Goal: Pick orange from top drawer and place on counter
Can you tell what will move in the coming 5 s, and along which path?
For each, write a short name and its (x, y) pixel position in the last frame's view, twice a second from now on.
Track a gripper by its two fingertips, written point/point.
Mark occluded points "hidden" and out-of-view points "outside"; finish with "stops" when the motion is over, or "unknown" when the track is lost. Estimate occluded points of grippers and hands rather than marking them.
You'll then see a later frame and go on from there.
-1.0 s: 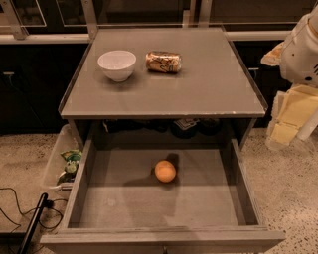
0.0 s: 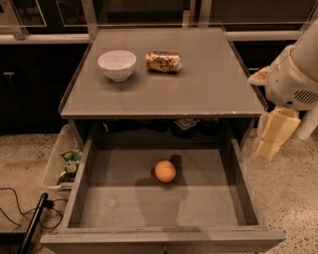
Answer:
robot gripper: (259, 158)/(248, 80) (245, 167)/(237, 92) (232, 177)/(227, 105) (210, 187)/(211, 123) (190, 194)/(196, 134) (177, 198)/(185, 139) (171, 199)/(179, 144) (168, 200)/(175, 148) (165, 199)/(171, 148) (161, 191)/(165, 156) (160, 184)/(163, 160)

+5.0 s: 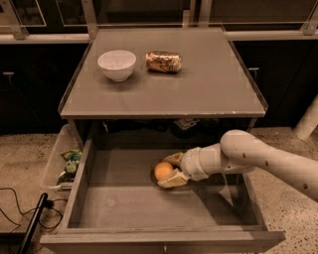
orange: (164, 172) (170, 171) (177, 161) (187, 141) (187, 139) (199, 111) (202, 80) (199, 62) (194, 63) (196, 75) (195, 81)
robot gripper: (160, 184)/(163, 160) (164, 183)/(168, 158) (171, 176)/(174, 148) (180, 156)/(184, 126) (180, 154)/(183, 124) (192, 126)/(195, 95) (195, 95)/(199, 65) (193, 76)/(196, 48) (188, 76)/(192, 51) (191, 86)/(195, 63) (190, 93)/(194, 71)

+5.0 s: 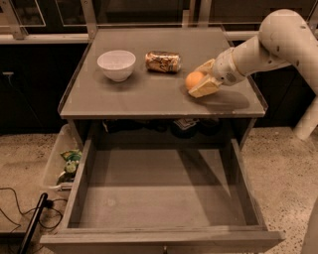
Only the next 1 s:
robot gripper: (190, 93)/(194, 71) (190, 94)/(194, 72) (190, 99)/(193, 74)

